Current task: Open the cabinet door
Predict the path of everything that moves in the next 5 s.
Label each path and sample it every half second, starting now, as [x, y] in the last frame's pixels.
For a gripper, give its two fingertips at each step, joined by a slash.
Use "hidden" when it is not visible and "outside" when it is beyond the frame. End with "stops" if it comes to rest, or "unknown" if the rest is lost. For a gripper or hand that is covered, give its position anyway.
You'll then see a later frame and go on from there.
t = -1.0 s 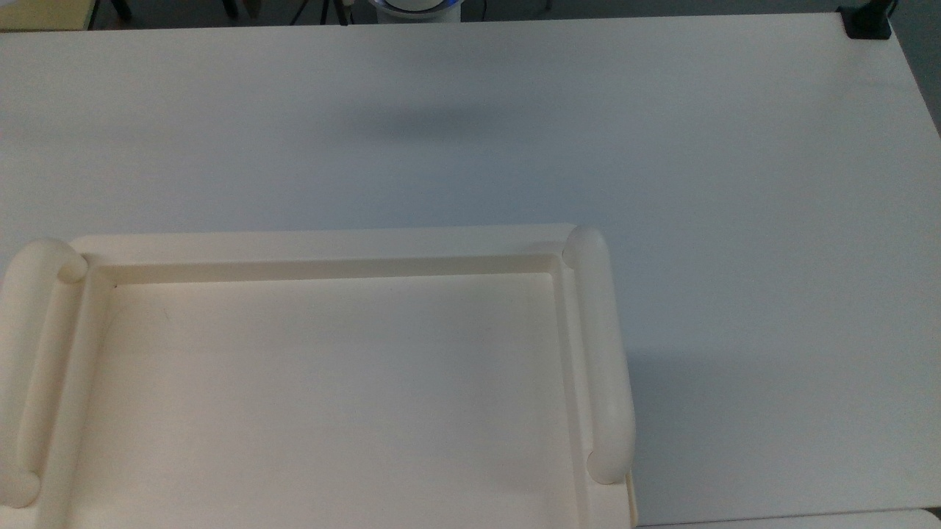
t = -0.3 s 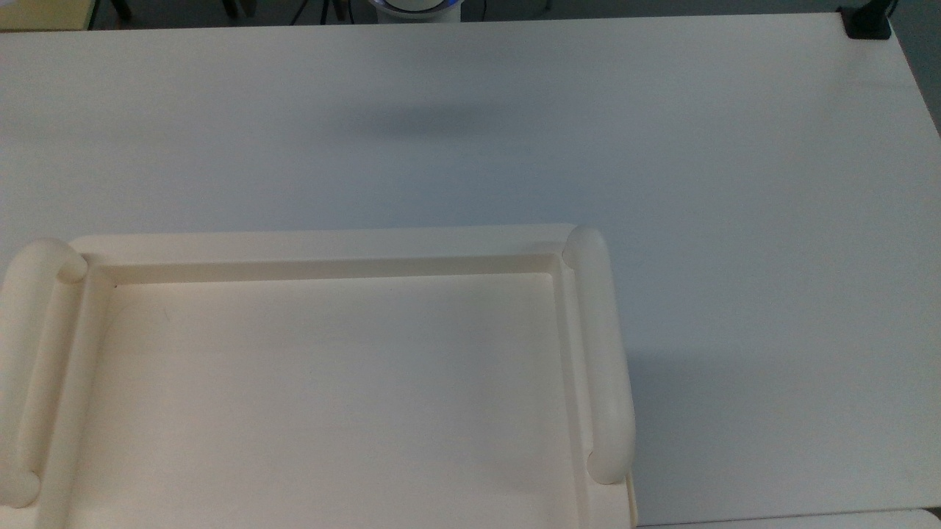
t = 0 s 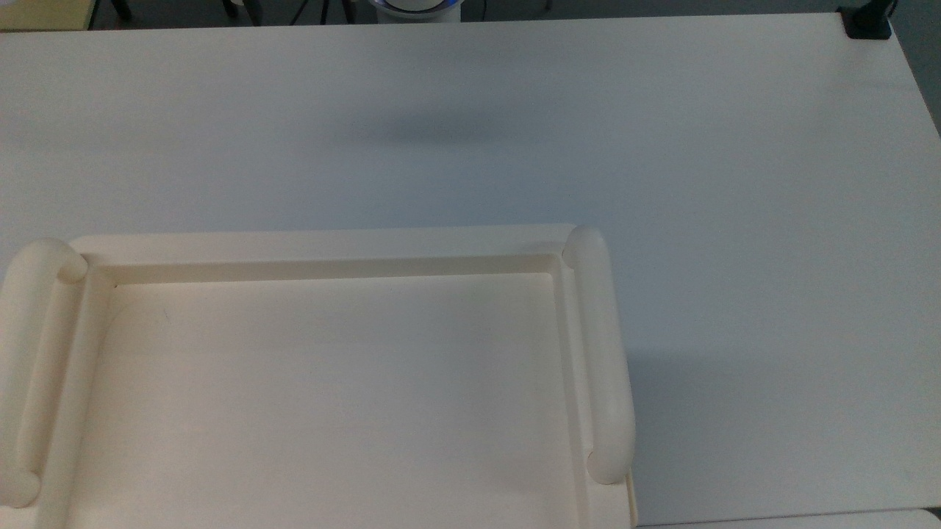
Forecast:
cream cabinet door: hidden hidden hidden hidden hidden hidden hidden [310, 219] [280, 198] [256, 188] [246, 185]
gripper: [270, 29]/[355, 27] [342, 138]/[435, 129] [380, 209]/[481, 201] [443, 279]/[539, 273] [481, 288]/[517, 286] [493, 287]/[509, 286] [479, 221]/[494, 220] [370, 119]/[428, 118] outside outside unknown

